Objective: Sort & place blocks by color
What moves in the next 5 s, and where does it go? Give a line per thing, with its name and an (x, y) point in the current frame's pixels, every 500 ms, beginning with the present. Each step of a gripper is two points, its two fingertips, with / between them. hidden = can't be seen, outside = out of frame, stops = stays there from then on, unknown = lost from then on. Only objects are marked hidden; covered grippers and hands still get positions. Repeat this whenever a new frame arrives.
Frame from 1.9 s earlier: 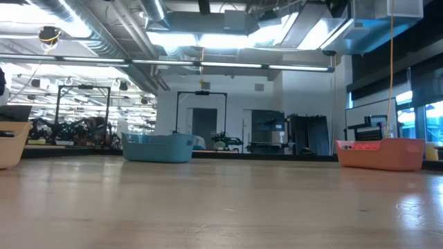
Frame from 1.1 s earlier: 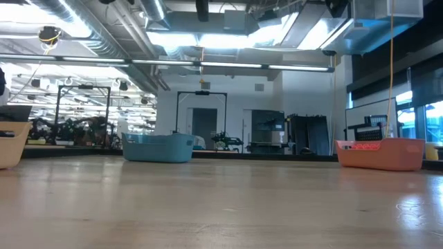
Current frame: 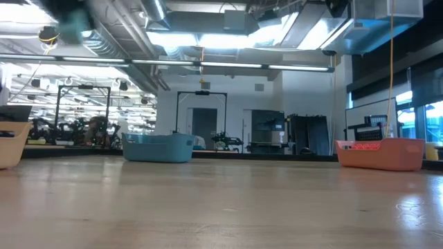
robot's left gripper: (90, 37)/(85, 25) outside outside outside outside outside outside outside outside outside outside

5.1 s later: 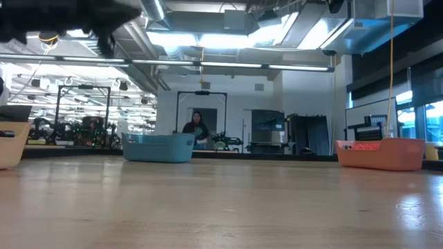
robot's left gripper: (143, 8)/(143, 8) (126, 33)/(126, 33) (119, 54)/(119, 54) (117, 57)/(117, 57) (118, 62)/(118, 61) (119, 62)/(118, 61) (118, 65)/(118, 64) stops
robot's right gripper: outside outside outside outside outside outside outside outside (348, 5)/(348, 6) (363, 3)/(363, 3) (355, 27)/(355, 27)

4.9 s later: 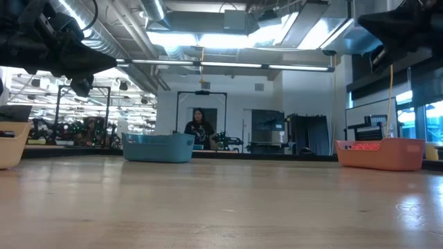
robot's right gripper: (356, 21)/(356, 21) (352, 38)/(352, 38) (345, 62)/(345, 62) stops

